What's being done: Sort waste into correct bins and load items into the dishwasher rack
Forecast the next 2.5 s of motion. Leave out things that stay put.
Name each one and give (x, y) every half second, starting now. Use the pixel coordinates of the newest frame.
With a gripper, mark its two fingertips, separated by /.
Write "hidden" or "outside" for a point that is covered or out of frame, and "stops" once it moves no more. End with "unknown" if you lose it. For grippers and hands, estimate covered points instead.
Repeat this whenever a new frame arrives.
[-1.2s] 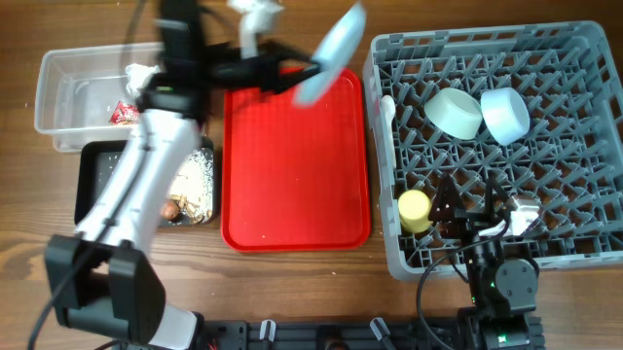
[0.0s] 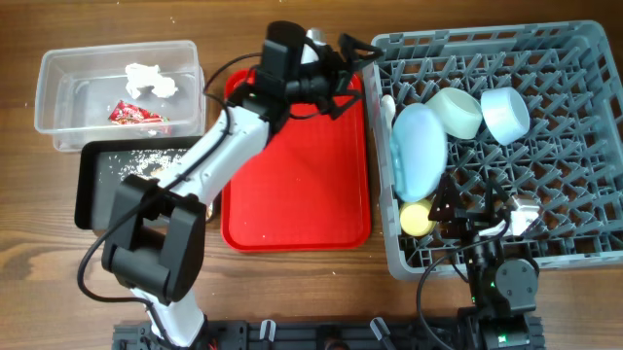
robot's left gripper: (363, 94)/(383, 56) (281, 112)/(324, 101) (149, 137)/(215, 150) (197, 180)/(247, 196) (207, 183)/(255, 200) (207, 183)/(255, 200)

